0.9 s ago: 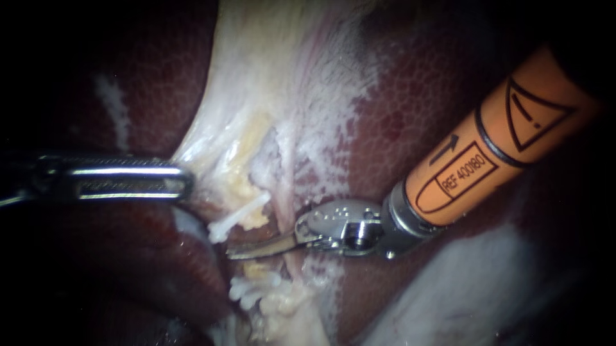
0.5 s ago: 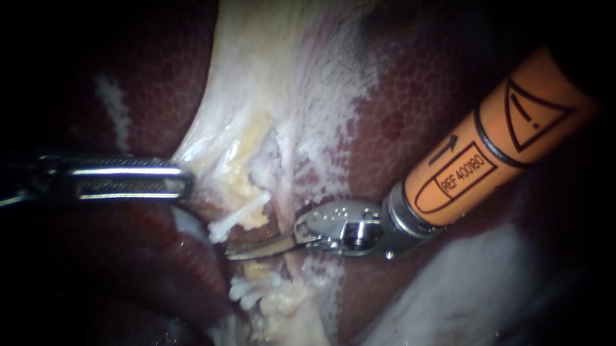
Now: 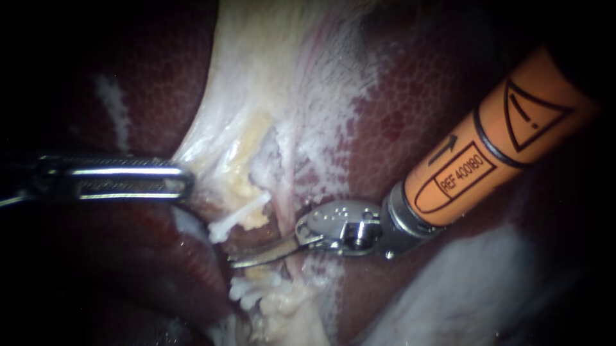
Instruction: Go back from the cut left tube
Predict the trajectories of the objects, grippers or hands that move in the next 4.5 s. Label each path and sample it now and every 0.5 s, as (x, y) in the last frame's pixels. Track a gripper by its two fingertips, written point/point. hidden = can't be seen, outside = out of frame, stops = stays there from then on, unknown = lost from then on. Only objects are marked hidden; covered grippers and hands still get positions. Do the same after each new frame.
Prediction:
pale gallbladder with clipped duct: (250, 108) (250, 108) (250, 108) (250, 108) (250, 108) (250, 108) (251, 108) (256, 105) (269, 102) (287, 99)
left gripper: (193, 179)/(190, 190) (193, 179)/(190, 190) (193, 179)/(190, 190) (193, 178)/(190, 190) (193, 178)/(190, 189) (193, 177)/(190, 189) (195, 176)/(192, 188) (199, 172)/(197, 184) (223, 169)/(221, 180) (259, 166)/(256, 177)
right gripper: (226, 255)/(231, 265) (226, 255)/(233, 269) (227, 254)/(235, 275) (275, 240)/(287, 264) (322, 209)/(338, 246) (362, 169)/(381, 225) (377, 149)/(395, 215) (377, 146)/(394, 213) stops

